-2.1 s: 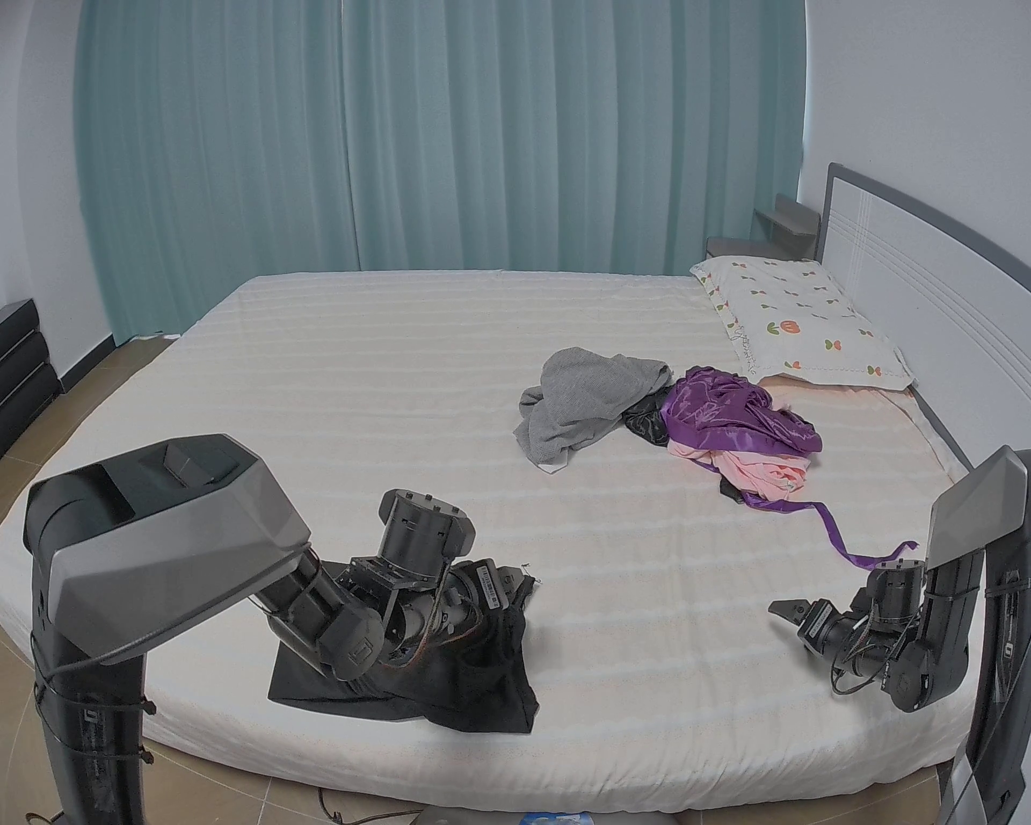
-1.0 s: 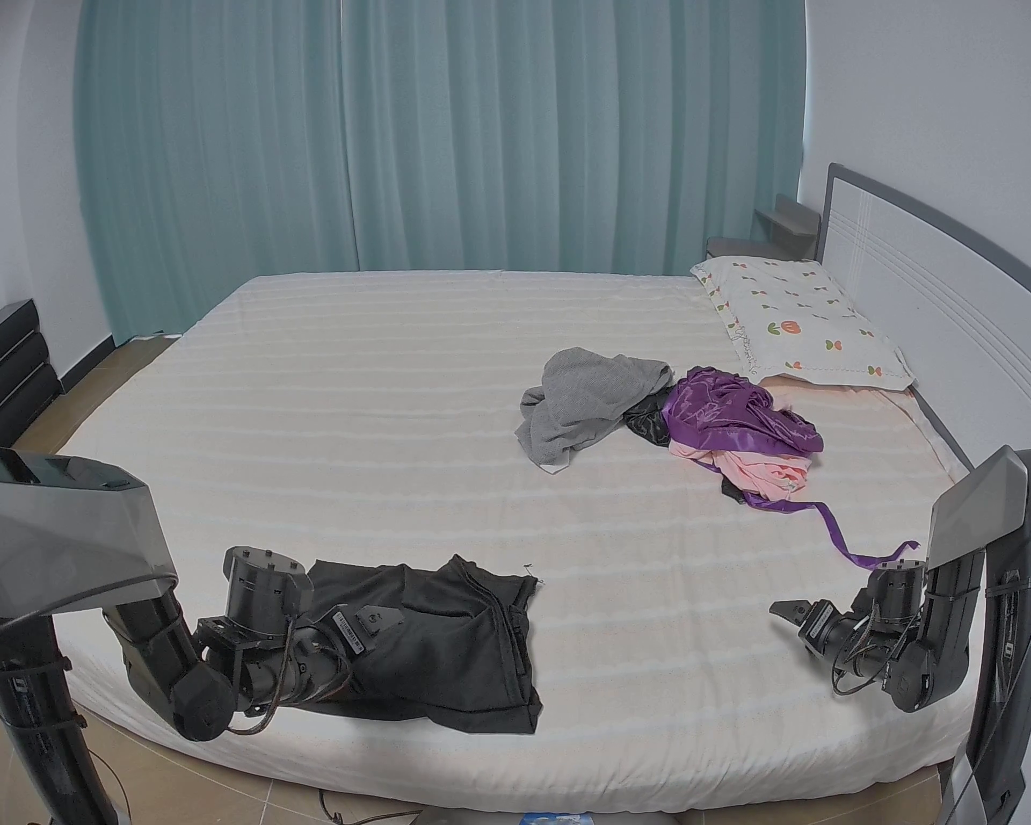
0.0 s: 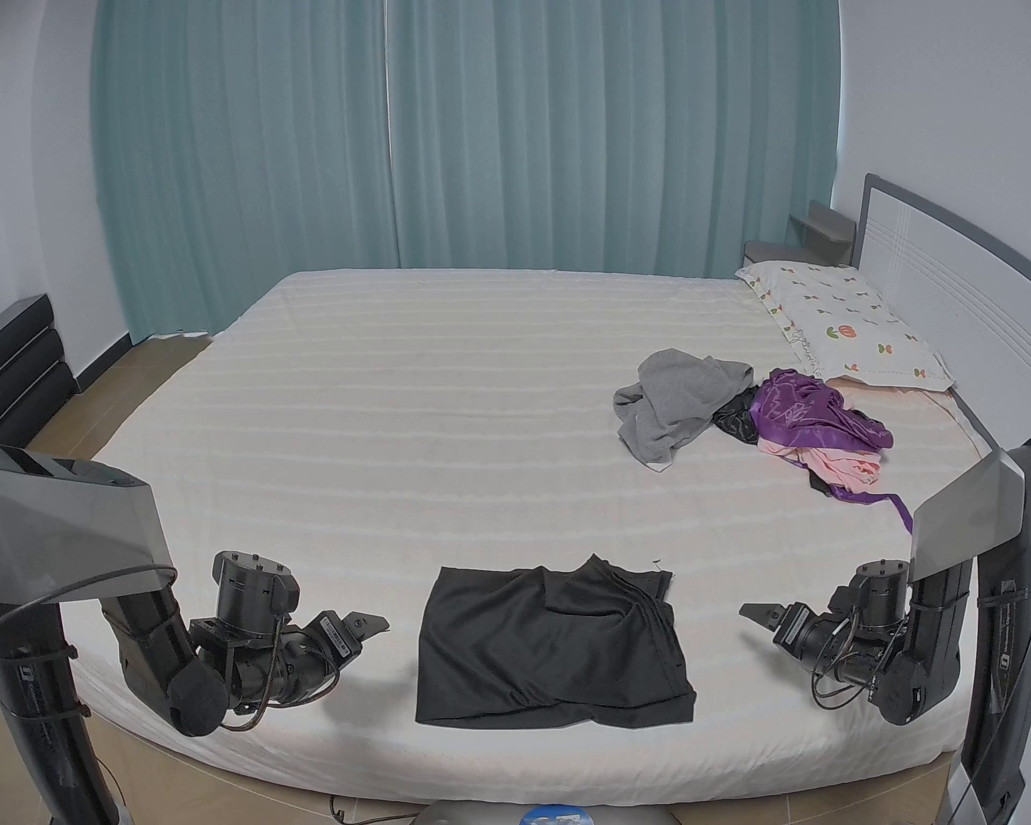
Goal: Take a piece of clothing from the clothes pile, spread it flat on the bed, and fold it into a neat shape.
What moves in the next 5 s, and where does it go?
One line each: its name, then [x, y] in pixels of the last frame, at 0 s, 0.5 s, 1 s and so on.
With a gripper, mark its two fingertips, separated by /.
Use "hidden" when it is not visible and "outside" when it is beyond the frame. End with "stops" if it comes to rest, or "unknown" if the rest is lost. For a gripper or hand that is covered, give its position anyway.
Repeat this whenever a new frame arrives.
black folded trousers: [553, 648] [609, 648] [622, 653] [625, 653] [628, 653] stops
robot's left gripper: [332, 669]/[385, 626] [338, 673]/[391, 631] [338, 675]/[392, 633] [338, 675]/[391, 633] [338, 675]/[391, 633] [338, 675]/[391, 633] [339, 674]/[392, 633] [338, 675]/[392, 634] [338, 675]/[392, 634] [365, 627]/[419, 583] [445, 578]/[505, 539]
robot's right gripper: [744, 610]/[782, 643] [713, 629]/[759, 650] [737, 660]/[752, 665] [761, 679]/[764, 680] [770, 689]/[773, 689] [741, 665]/[791, 670] [696, 583]/[747, 597] [662, 566]/[699, 579] [702, 563]/[705, 564] [734, 558]/[737, 559] [747, 562]/[749, 564]

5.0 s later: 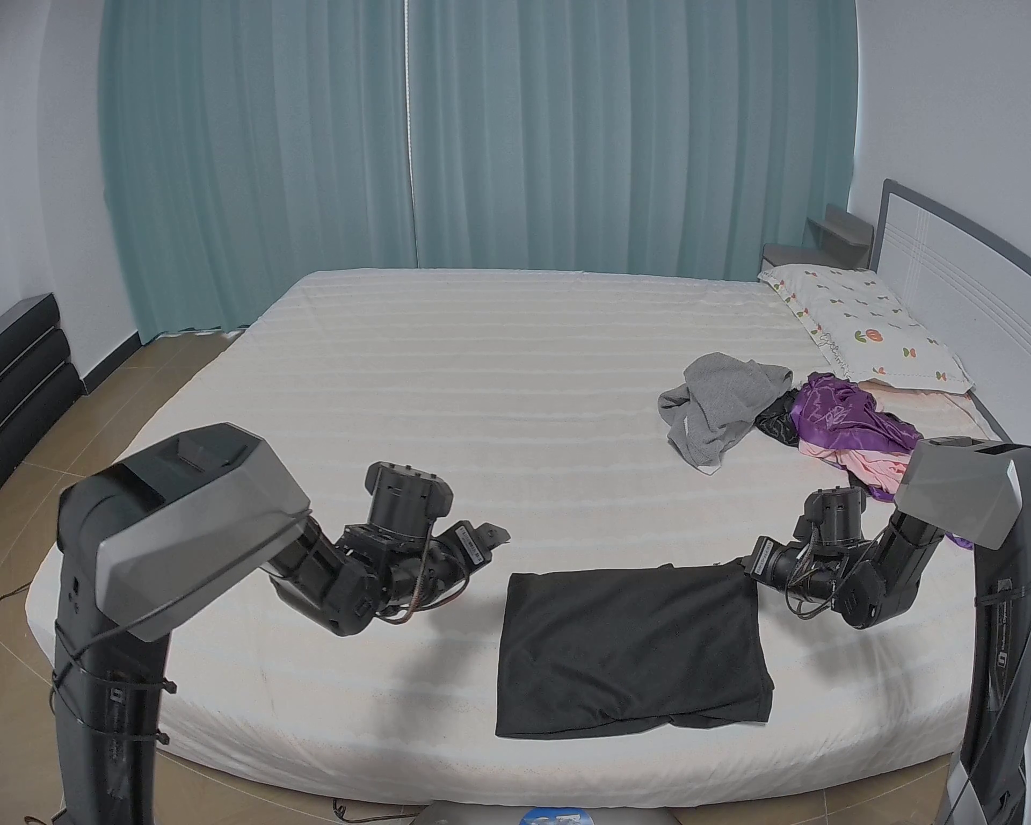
robot's left gripper: [445, 578]/[505, 539] [484, 590]/[546, 558] [519, 581]/[523, 580] [501, 577]/[504, 575] [474, 590]/[528, 554] [430, 602]/[482, 554] [414, 605]/[466, 557] stops
robot's right gripper: [747, 562]/[749, 564] [752, 569]/[755, 570] [750, 568]/[753, 569] [742, 559]/[745, 560] [722, 559]/[754, 576] [729, 614]/[776, 641] [730, 669]/[777, 689] [764, 695]/[767, 696] [764, 703]/[777, 706] [739, 626]/[787, 644] [716, 556]/[761, 583]

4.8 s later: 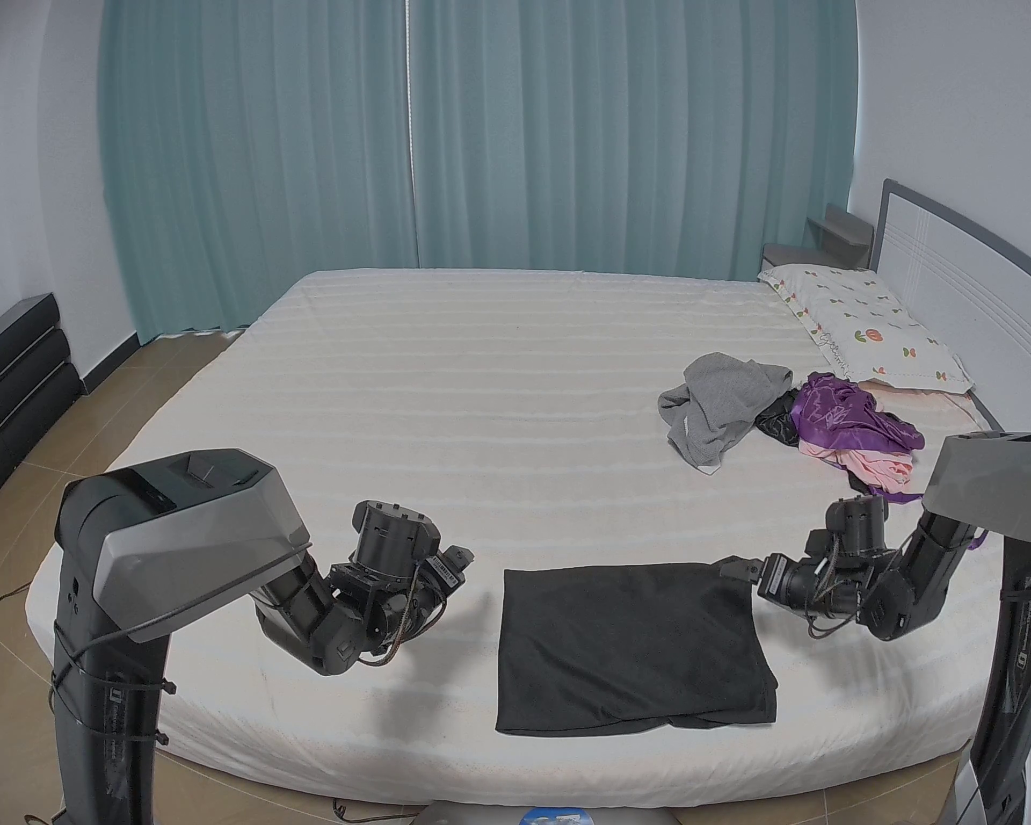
robot's right gripper: [725, 573]/[771, 597] [730, 558]/[734, 561] [740, 556]/[742, 558] [725, 552]/[763, 583] [740, 649]/[785, 671] [754, 703]/[774, 707] [776, 715]/[779, 716] [776, 717]/[789, 719] [765, 655]/[808, 682] [765, 622]/[799, 660] [764, 625]/[798, 662]

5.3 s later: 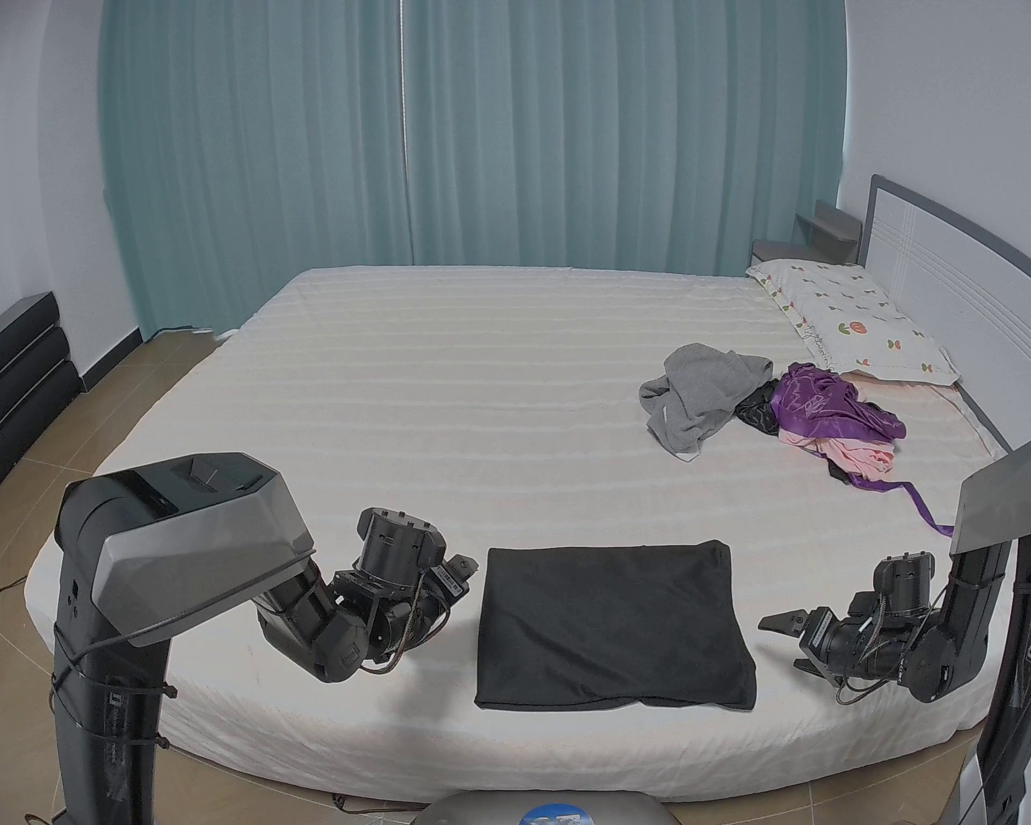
black folded trousers: [612, 628] [561, 634] [551, 639] [551, 640] [551, 640] [551, 640] [546, 638] [545, 638] [543, 638] [535, 640] [529, 641]
robot's left gripper: [418, 614]/[472, 567] [412, 611]/[466, 564] [410, 610]/[466, 564] [414, 620]/[474, 584] [410, 622]/[472, 590] [412, 628]/[464, 605] [430, 621]/[434, 619] [427, 619]/[431, 617] [424, 618]/[429, 616] [405, 616]/[410, 613] [402, 616]/[406, 613]

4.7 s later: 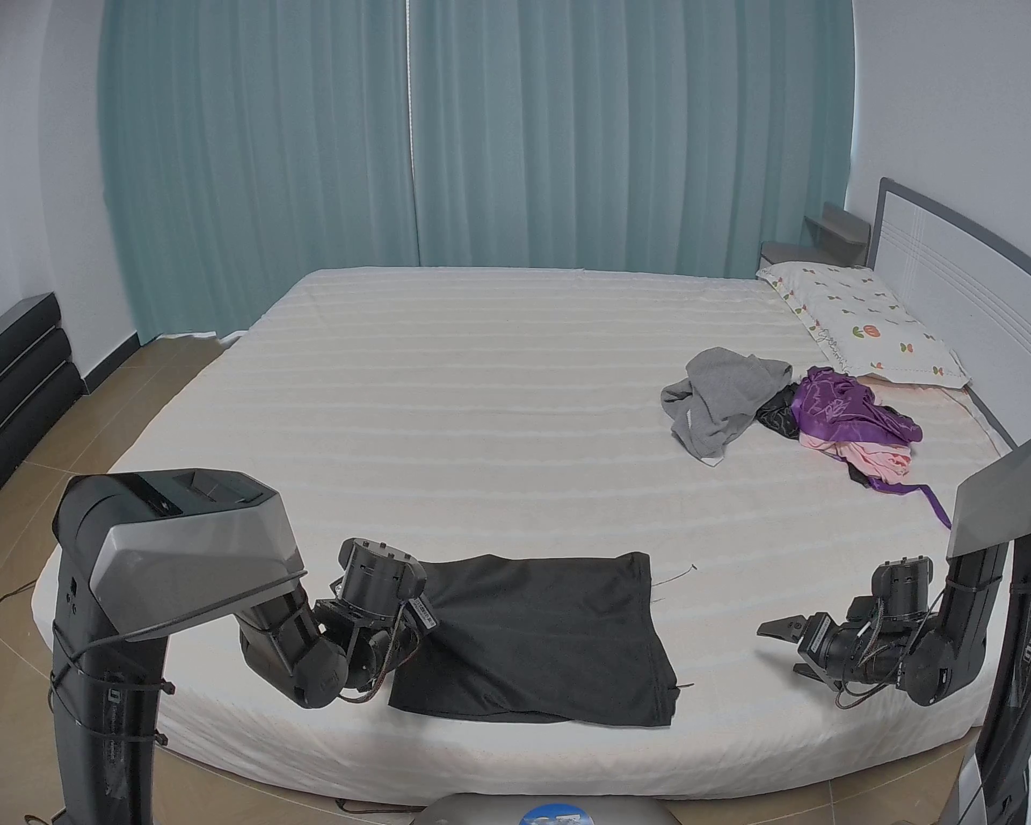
robot's left gripper: [403, 615]/[407, 612] [401, 618]/[405, 616] [398, 618]/[402, 615] [399, 618]/[403, 616] [394, 625]/[408, 617] [369, 636]/[430, 598] [363, 631]/[421, 591] [329, 604]/[378, 549] [235, 529]/[290, 472] [95, 495]/[158, 444] outside/[13, 491]
robot's right gripper: [760, 631]/[796, 667] [760, 631]/[796, 667] [760, 631]/[796, 667] [760, 631]/[796, 667] [760, 631]/[796, 667] [760, 631]/[796, 667] [760, 631]/[795, 667] [773, 613]/[805, 654] [838, 542]/[876, 580] [920, 587]/[966, 595] [964, 662]/[1011, 643]

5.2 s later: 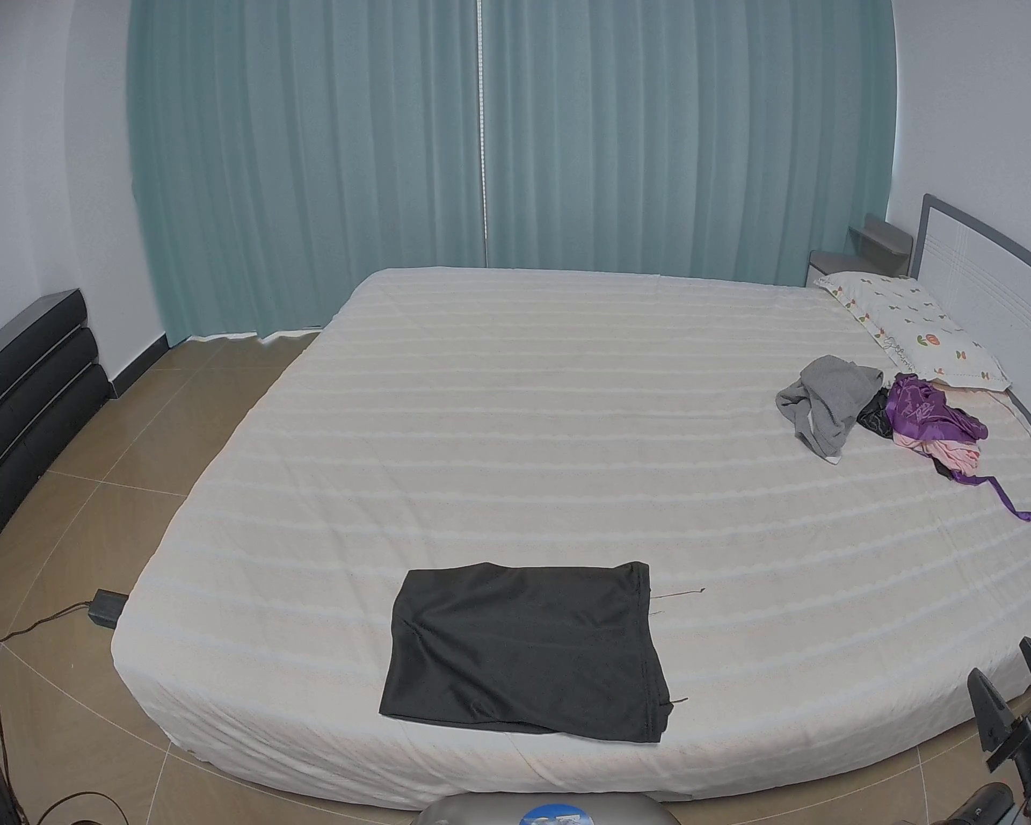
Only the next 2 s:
robot's left gripper: outside outside outside [30, 672]/[102, 709] [52, 682]/[126, 731]
robot's right gripper: [973, 669]/[1021, 641] [997, 674]/outside [1006, 656]/outside [966, 696]/[1021, 660] [967, 695]/[1022, 658]

